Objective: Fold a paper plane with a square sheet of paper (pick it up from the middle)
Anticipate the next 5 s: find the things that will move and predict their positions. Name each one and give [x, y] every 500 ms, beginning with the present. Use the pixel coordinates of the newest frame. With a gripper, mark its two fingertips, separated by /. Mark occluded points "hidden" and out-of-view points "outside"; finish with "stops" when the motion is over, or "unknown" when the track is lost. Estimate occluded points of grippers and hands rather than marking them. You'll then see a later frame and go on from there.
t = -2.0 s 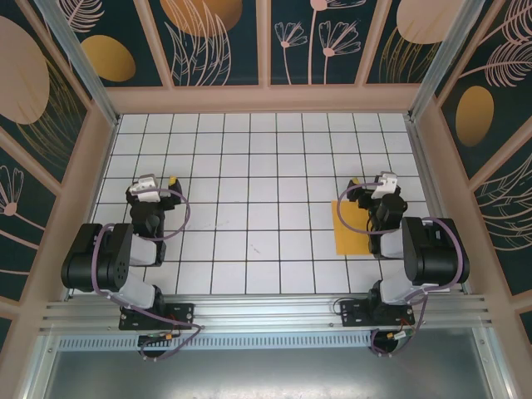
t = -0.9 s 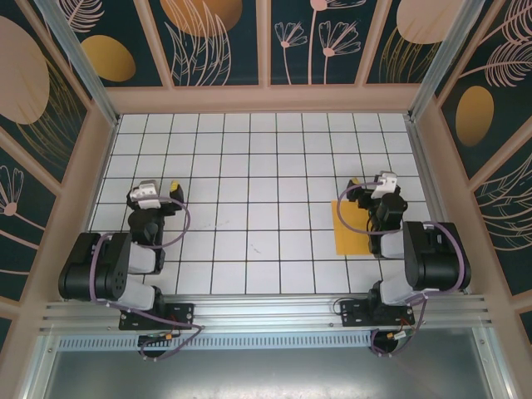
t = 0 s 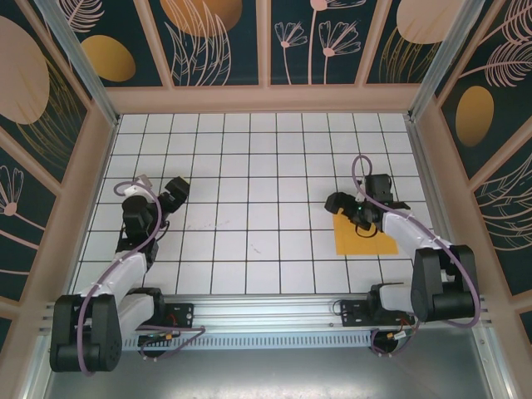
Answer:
orange square sheet of paper: [363, 227] [352, 223] [332, 217] [322, 214] [314, 216] [314, 216] [314, 216] [314, 216] [314, 216] [312, 214] [295, 209]
robot's left gripper: [167, 193]/[183, 179] [175, 199]/[191, 186] [181, 201]/[198, 189] [195, 203]/[213, 192] [202, 198]/[220, 189] [216, 199]/[235, 192] [246, 207]/[267, 203] [251, 203]/[272, 199] [252, 200]/[273, 196] [252, 201]/[273, 196] [244, 195]/[266, 189]
robot's right gripper: [329, 205]/[350, 216] [316, 215]/[339, 224] [280, 209]/[304, 214] [311, 207]/[335, 212] [285, 221]/[309, 220] [299, 210]/[325, 209] [299, 214]/[326, 212] [299, 216]/[325, 213] [299, 215]/[323, 213] [300, 214]/[319, 213] [289, 204]/[303, 205]

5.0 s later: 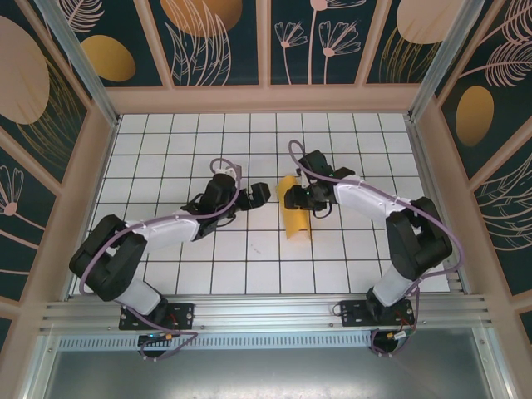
orange square sheet of paper: [295, 209] [284, 202] [302, 213] stops
robot's left gripper: [245, 195]/[267, 189] [242, 191]/[264, 185] [257, 196]/[275, 192] [270, 199]/[282, 196] [271, 200]/[283, 198] [272, 201]/[283, 198] [273, 203]/[284, 200] [275, 203]/[285, 200] [276, 201]/[286, 199] [287, 201]/[287, 200] [292, 209]/[292, 209]
robot's right gripper: [289, 205]/[303, 205] [283, 197]/[294, 202] [305, 209]/[319, 217] [306, 211]/[321, 217] stops

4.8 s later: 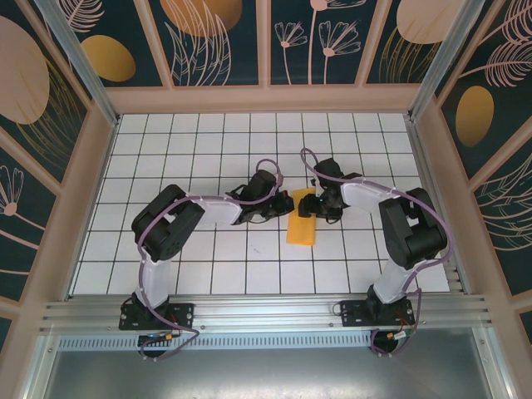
robot's right gripper: [303, 215]/[320, 216] [303, 214]/[320, 216] [302, 214]/[320, 216] [307, 196]/[315, 198] [302, 215]/[306, 217] [305, 218]/[309, 220] [307, 224]/[310, 226] [308, 225]/[311, 227] [307, 234]/[311, 237] stops

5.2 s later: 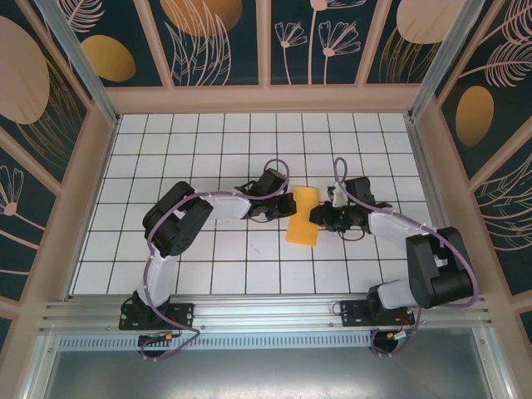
robot's left gripper: [294, 211]/[294, 211] [294, 211]/[294, 211] [294, 211]/[294, 211] [294, 211]/[294, 211] [294, 211]/[294, 211] [294, 211]/[294, 211] [294, 211]/[294, 211] [294, 211]/[294, 211] [294, 211]/[294, 211] [291, 211]/[294, 211] [282, 209]/[290, 208]
robot's right gripper: [308, 220]/[312, 222] [309, 217]/[313, 219] [311, 204]/[315, 206] [312, 204]/[316, 207] [312, 199]/[316, 202] [312, 188]/[316, 190] [313, 192]/[317, 195] [314, 185]/[319, 188] [314, 191]/[319, 195] [317, 208]/[323, 211] [310, 214]/[316, 217]

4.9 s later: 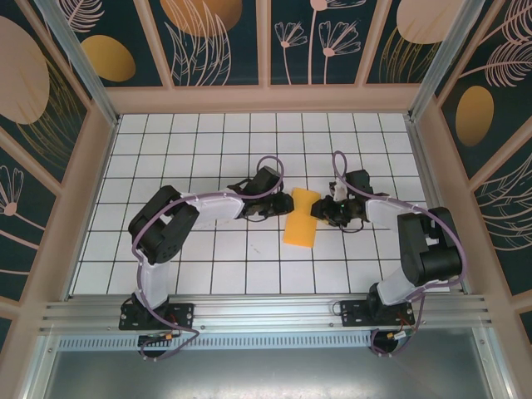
robot's right gripper: [310, 214]/[316, 217] [311, 218]/[317, 221] [312, 218]/[318, 221] [313, 219]/[318, 222] [313, 220]/[318, 222] [313, 218]/[318, 221] [310, 217]/[314, 220] [310, 221]/[313, 224] [307, 230]/[310, 233] [303, 232]/[307, 235] [304, 238]/[308, 240]

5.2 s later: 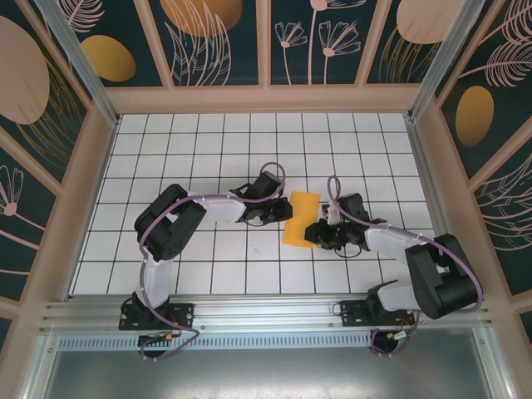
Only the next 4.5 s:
robot's right gripper: [303, 237]/[308, 240] [304, 244]/[308, 246] [304, 242]/[308, 244] [306, 222]/[310, 225] [307, 213]/[312, 216] [309, 214]/[313, 216] [309, 204]/[313, 207] [310, 194]/[315, 197] [312, 196]/[316, 199] [313, 191]/[317, 194]

